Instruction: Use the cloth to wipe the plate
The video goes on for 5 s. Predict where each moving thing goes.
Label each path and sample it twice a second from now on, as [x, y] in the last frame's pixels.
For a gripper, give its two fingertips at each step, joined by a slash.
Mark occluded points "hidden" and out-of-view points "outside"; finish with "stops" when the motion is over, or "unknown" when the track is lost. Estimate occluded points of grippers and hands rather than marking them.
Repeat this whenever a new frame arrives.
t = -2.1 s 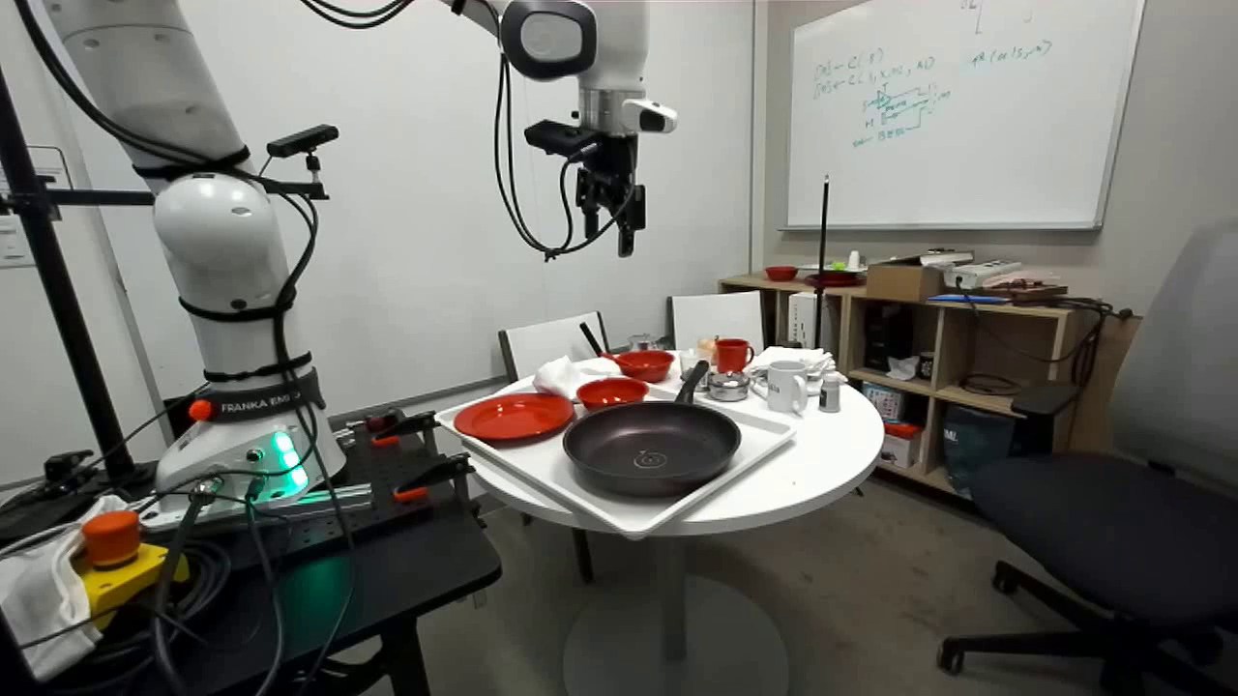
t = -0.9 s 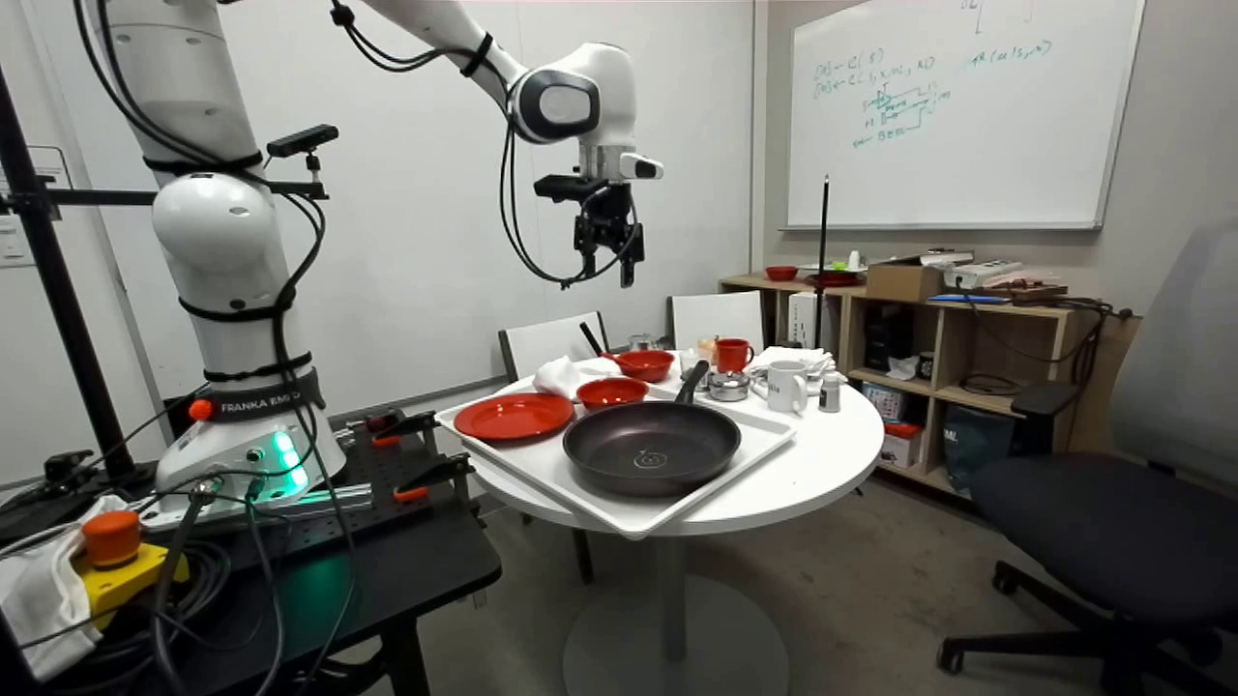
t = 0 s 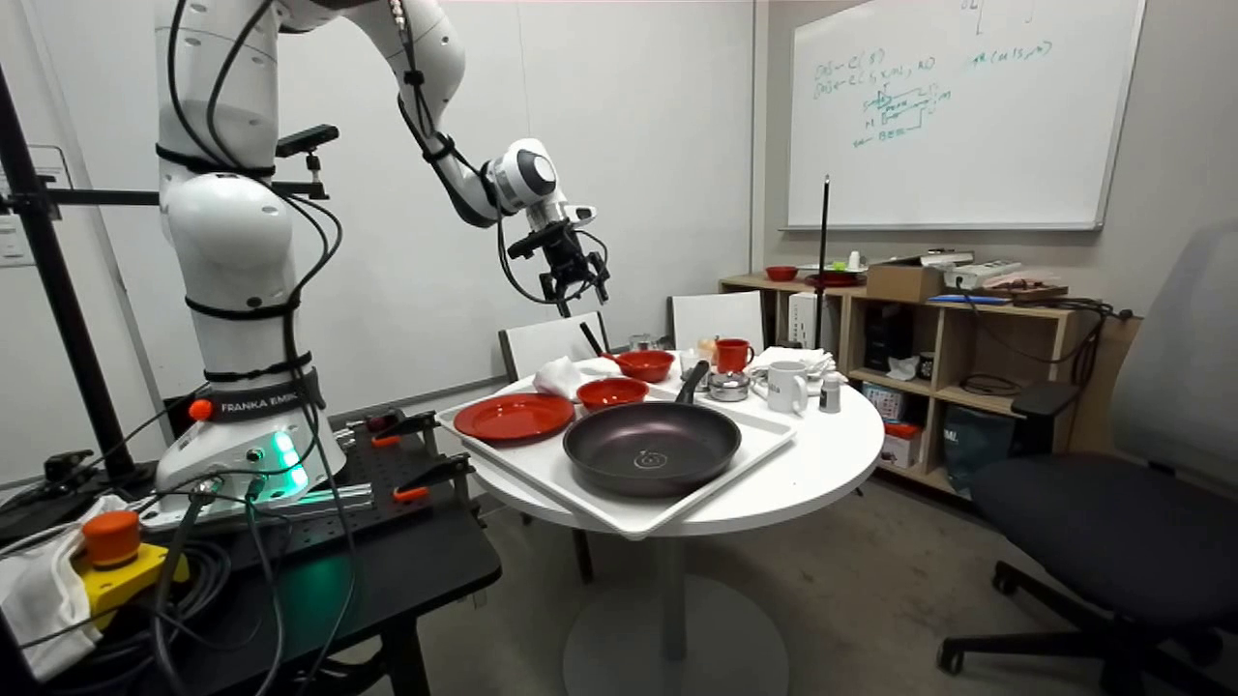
gripper: [604, 304]/[571, 318] [591, 322]/[558, 331] [581, 346]/[548, 348] [584, 350]/[551, 351] [590, 355]/[556, 352] [584, 371]/[551, 367] [589, 382]/[556, 380] [584, 391]/[555, 391] [575, 388]/[564, 388] [565, 376]/[558, 377] [552, 358]/[545, 359]

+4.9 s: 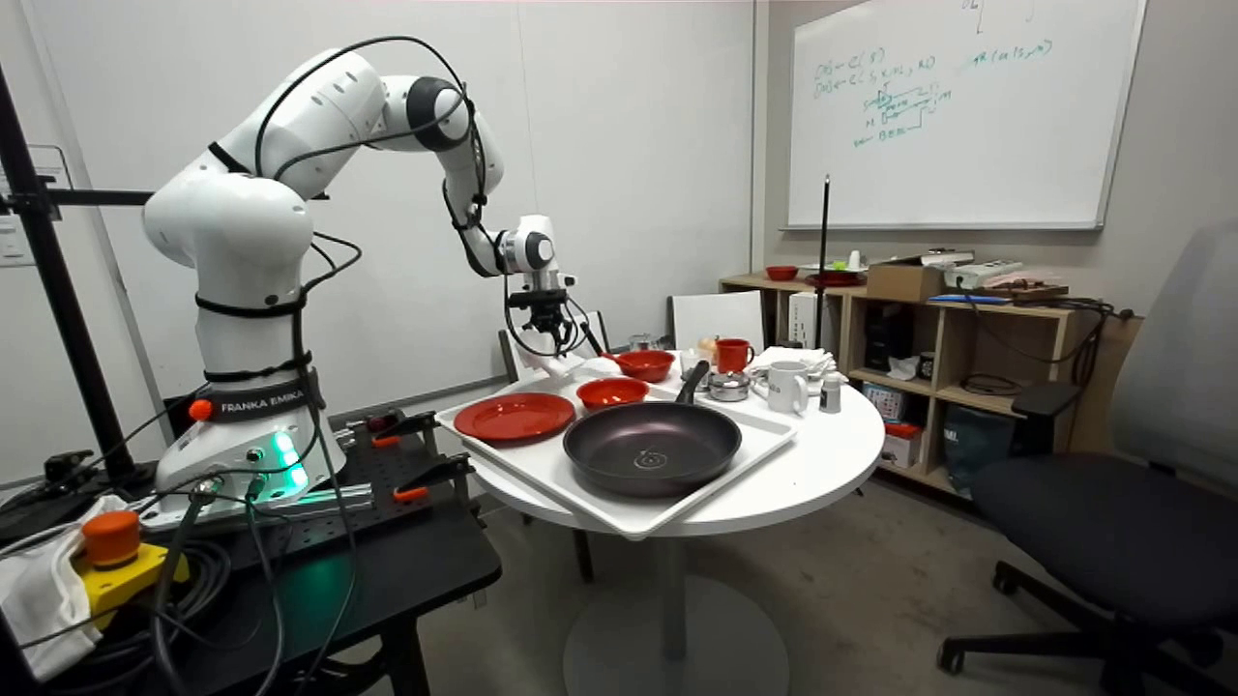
white cloth: [549, 365] [528, 365] [517, 384] [507, 402] [511, 402] [507, 401] [500, 399] [498, 397] [509, 395] [528, 393] [543, 392]
red plate: [515, 416] [515, 416] [515, 417] [515, 418] [515, 420] [515, 418] [515, 418] [519, 417] [532, 414] [550, 412] [560, 412]
red bowl: [611, 394] [611, 394] [611, 394] [611, 394] [611, 394] [611, 394] [611, 394] [611, 394] [621, 394] [639, 393] [648, 392]
gripper: [557, 360]/[549, 361] [536, 367]/[528, 367] [519, 393]/[512, 392] [518, 424]/[511, 422] [518, 428]/[511, 425] [516, 425]/[509, 423] [508, 421]/[500, 419] [501, 417]/[493, 415] [521, 412]/[513, 410] [543, 409]/[536, 407] [559, 407]/[552, 405]

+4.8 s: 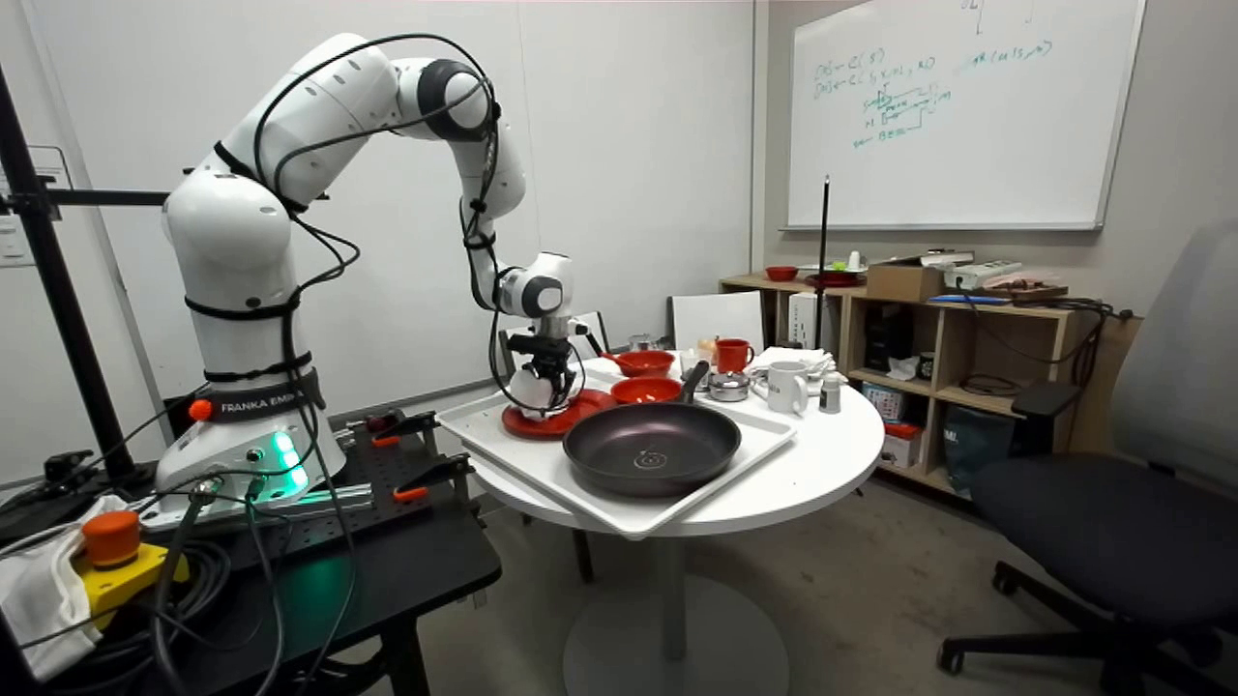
white cloth: [536, 392] [554, 392] [563, 392] [544, 391] [523, 392] [511, 395] [501, 399] [498, 404] [498, 406] [505, 401] [514, 395]
red plate: [557, 412] [564, 413] [566, 415] [551, 414] [536, 414] [529, 417] [526, 421] [531, 424] [537, 424] [543, 420] [550, 413]
gripper: [551, 407]/[544, 406] [572, 407]/[566, 405] [585, 408]/[579, 406] [569, 407]/[563, 406] [534, 405]/[527, 404] [520, 411]/[513, 409] [521, 420]/[513, 417] [510, 431]/[503, 428] [508, 433]/[502, 431] [521, 424]/[513, 422] [527, 415]/[520, 413]

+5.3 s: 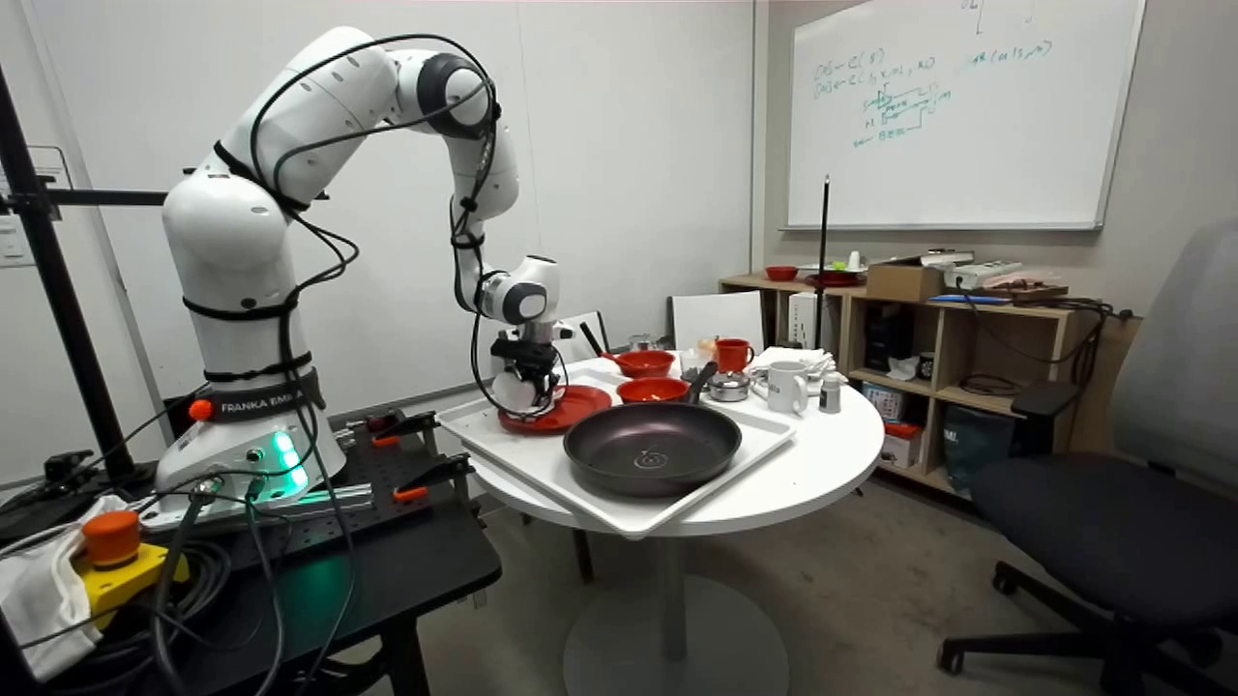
white cloth: [520, 391] [531, 389] [539, 387] [546, 385] [561, 379] [580, 369] [577, 358] [551, 348] [539, 336] [545, 323] [556, 328]
red plate: [555, 408] [566, 401] [571, 397] stops
gripper: [534, 409]/[526, 408] [545, 402]/[538, 401] [553, 397]/[545, 397] [560, 389]/[553, 390] [566, 380]/[559, 382] [591, 359]/[584, 361] [593, 346]/[587, 348] [560, 343]/[553, 344] [549, 333]/[541, 333] [545, 326]/[538, 325] [584, 315]/[578, 312]

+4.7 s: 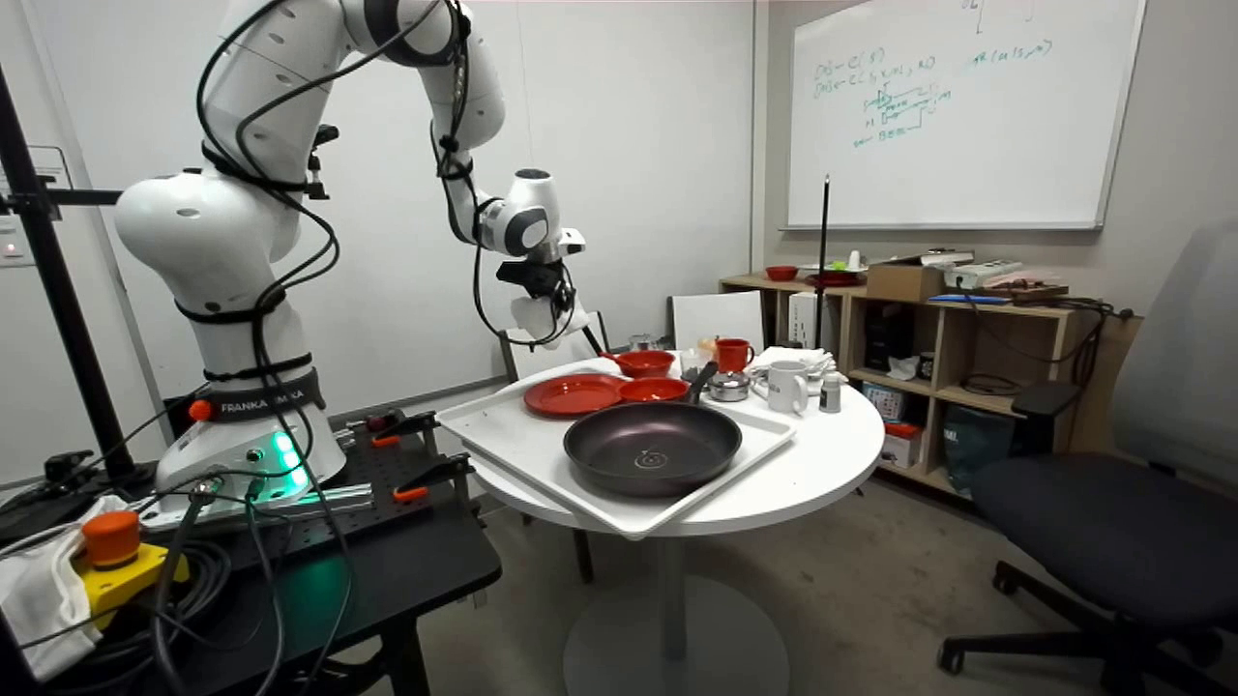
white cloth: [547, 319] [560, 332] [573, 345] [575, 355] [568, 363] [564, 368] [551, 372] [535, 367] [522, 364] [517, 367] [505, 374]
gripper: [556, 320]/[549, 318] [588, 318]/[581, 315] [589, 348]/[583, 344] [581, 372]/[575, 368] [577, 376]/[571, 372] [571, 379]/[565, 375] [556, 384]/[550, 380] [539, 380]/[533, 376] [524, 371]/[518, 367] [514, 372]/[507, 368] [499, 375]/[492, 372]

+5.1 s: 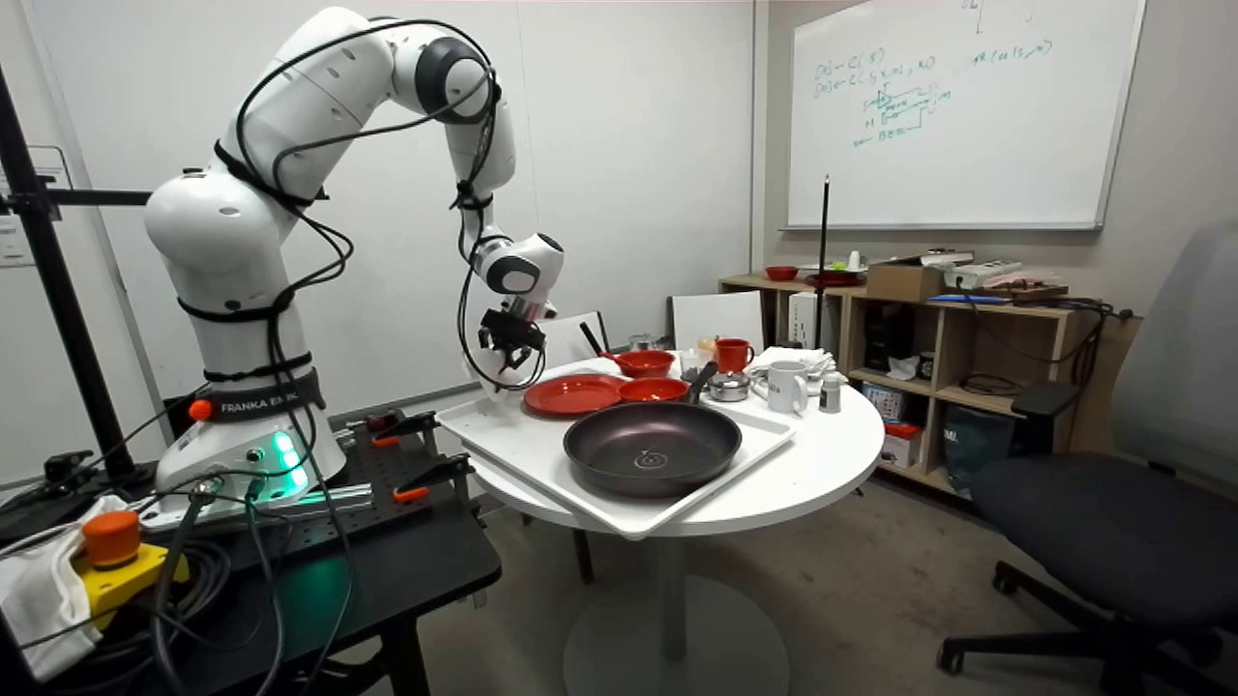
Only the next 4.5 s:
white cloth: [503, 375] [501, 380] [506, 388] [508, 392] [513, 395] [514, 404] [513, 416] stops
gripper: [496, 375]/[489, 372] [492, 383]/[484, 380] [511, 390]/[504, 388] [506, 397]/[499, 395] [513, 397]/[507, 395] [519, 399]/[514, 397] [521, 399]/[504, 395] [520, 394]/[495, 389] [533, 370]/[507, 364] [545, 341]/[522, 330]

